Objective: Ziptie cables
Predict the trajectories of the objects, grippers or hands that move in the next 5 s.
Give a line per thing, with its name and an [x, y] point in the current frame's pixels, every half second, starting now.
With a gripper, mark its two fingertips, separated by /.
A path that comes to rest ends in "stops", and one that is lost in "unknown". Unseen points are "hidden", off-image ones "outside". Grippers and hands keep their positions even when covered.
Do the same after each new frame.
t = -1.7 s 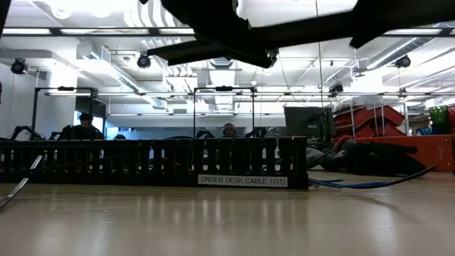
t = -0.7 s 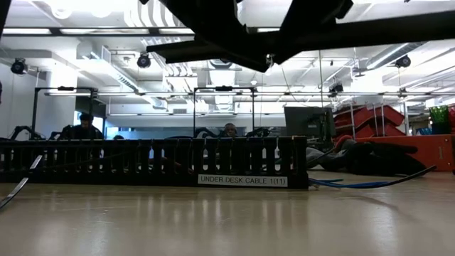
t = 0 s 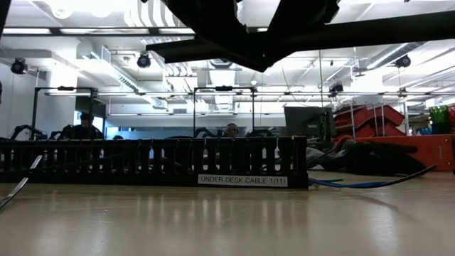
black slotted cable duct: [153, 162] [153, 162] [153, 162] [153, 162] [153, 162] [151, 162] [149, 162] [146, 162] [114, 162] stops
long black duct cover: [311, 39] [317, 41] [328, 41] [349, 31] [366, 21] [370, 20] [368, 23] [367, 26] [359, 70] [347, 103] [352, 122]
bundle of coloured cables: [213, 168] [213, 168] [213, 168] [213, 168] [213, 168] [211, 168] [206, 167] [202, 166] [154, 166] stops
metallic zip tie: [21, 185] [21, 185] [21, 185] [21, 185] [21, 185] [19, 182] [16, 178] [13, 174] hidden hidden hidden
left gripper: [262, 72]/[246, 33] [225, 50]/[215, 14] [181, 40]/[174, 0] [198, 52]/[188, 11] [233, 82]/[225, 65] [237, 115]/[235, 117] [237, 140]/[242, 151] [236, 165]/[250, 185] [191, 165]/[190, 183] stops
right gripper: [264, 65]/[272, 31] [280, 67]/[287, 32] [312, 67]/[318, 30] [375, 54]/[379, 14] [413, 39]/[416, 2] [425, 37]/[427, 1] [426, 42]/[427, 3] [427, 48]/[428, 6] [410, 97]/[411, 57] [395, 124]/[423, 114] [397, 137]/[427, 141]

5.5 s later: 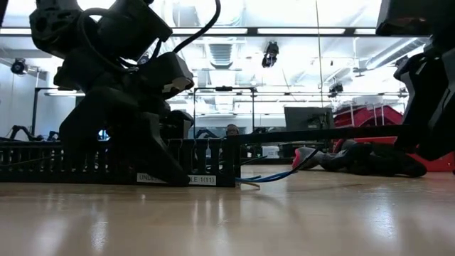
long black duct cover: [350, 133] [350, 133] [349, 135] [349, 136] [346, 137] [345, 136] [339, 134] stops
left gripper: [191, 165]/[189, 183] [191, 165]/[189, 183] [191, 165]/[188, 183] [191, 165]/[188, 183] [189, 165]/[186, 183] [188, 165]/[183, 184] [186, 166]/[182, 185] stops
right gripper: [398, 149]/[425, 159] [401, 151]/[428, 161] [401, 155]/[428, 163] [396, 157]/[424, 165] [387, 159]/[416, 169] [387, 159]/[416, 169] [381, 156]/[407, 165] [386, 156]/[414, 164] [391, 156]/[422, 164] [393, 156]/[428, 165] [393, 156]/[426, 164]

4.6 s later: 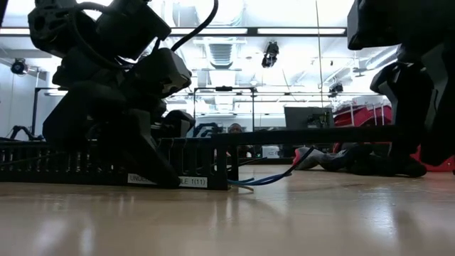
left gripper: [184, 166]/[179, 186] [184, 166]/[179, 186] [185, 166]/[181, 185] [186, 166]/[182, 185] [188, 166]/[184, 184] [189, 166]/[186, 184] [190, 166]/[187, 183] [189, 166]/[185, 184] [187, 166]/[181, 185] [189, 166]/[185, 184] [191, 166]/[189, 184]
right gripper: [392, 156]/[429, 165] [393, 156]/[426, 164] [395, 152]/[427, 158] [400, 152]/[432, 158] [402, 153]/[435, 161] [401, 155]/[432, 163] [397, 156]/[425, 166] [388, 159]/[417, 168] [390, 159]/[425, 169] [388, 158]/[416, 166] [385, 156]/[407, 164]

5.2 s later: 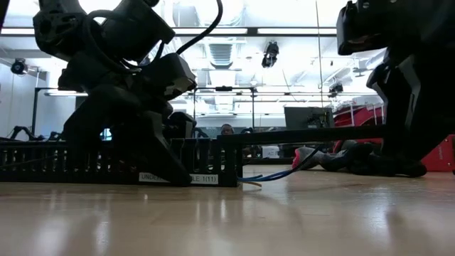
long black duct cover: [343, 134] [337, 134] [336, 133] [336, 134] [331, 134] [328, 133] [327, 130] [324, 132] [321, 133] [319, 133] [316, 133]
right gripper: [384, 156]/[403, 163] [373, 155]/[397, 162] [374, 154]/[397, 161] [371, 156]/[388, 163] [355, 156]/[375, 162] [354, 154]/[370, 160] [351, 152]/[365, 158] [346, 154]/[362, 160] [341, 156]/[359, 162] [335, 156]/[354, 162] [330, 156]/[349, 161]

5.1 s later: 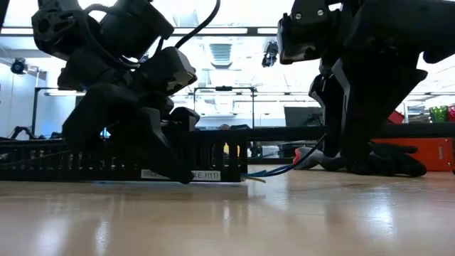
black slotted cable duct: [118, 159] [119, 162] [121, 163] [126, 162] [131, 162] [139, 163] [145, 164] [149, 164] stops
long black duct cover: [316, 133] [317, 137] [320, 140] [326, 141] [332, 142] [337, 142] [341, 141] stops
bundle of coloured cables: [159, 161] [159, 165] [163, 166] [169, 166] [177, 167] [188, 167] [198, 168] [205, 168] [212, 169] stops
left gripper: [194, 162]/[191, 181] [173, 151]/[156, 162] [159, 148]/[136, 154] [156, 155]/[140, 163] [156, 160]/[146, 170] [170, 160]/[166, 173] [178, 149]/[173, 156] [178, 122]/[160, 112] [178, 95]/[146, 68] [171, 108]/[139, 84] [171, 135]/[149, 127]
right gripper: [328, 156]/[348, 161] [312, 118]/[317, 125] [296, 88]/[293, 94] [283, 68]/[279, 72] [273, 52]/[268, 54] [271, 52]/[267, 51] [265, 56]/[261, 56] [252, 69]/[247, 70] [239, 82]/[234, 85] [289, 45]/[283, 45] [306, 84]/[312, 83]

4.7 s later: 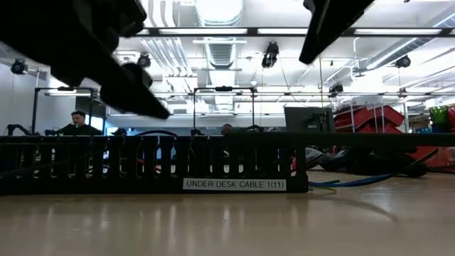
black slotted cable duct: [152, 164] [152, 164] [153, 164] [154, 164] [154, 164] [154, 164] [154, 164] [156, 165] [162, 164] [170, 164] [175, 164]
long black duct cover: [343, 139] [343, 139] [343, 139] [343, 138] [344, 139] [345, 140] [345, 140] [346, 140] [350, 138] [357, 138] [363, 139]
bundle of coloured cables: [212, 169] [212, 169] [213, 169] [216, 169] [215, 169] [213, 169] [213, 169] [216, 169] [224, 170] [234, 170] [241, 170]
left gripper: [169, 116]/[136, 96] [172, 147]/[158, 148] [170, 155]/[161, 164] [169, 156]/[163, 165] [170, 158]/[169, 171] [173, 160]/[175, 176] [177, 161]/[182, 177] [179, 161]/[181, 179] [182, 163]/[192, 181] [196, 161]/[207, 175] [199, 144]/[206, 155]
right gripper: [307, 62]/[301, 61] [306, 98]/[320, 97] [322, 127]/[351, 131] [325, 143]/[356, 148] [319, 148]/[348, 152] [314, 149]/[342, 153] [313, 147]/[339, 150] [320, 145]/[349, 149] [324, 145]/[351, 150] [324, 145]/[349, 151] [320, 145]/[341, 150]

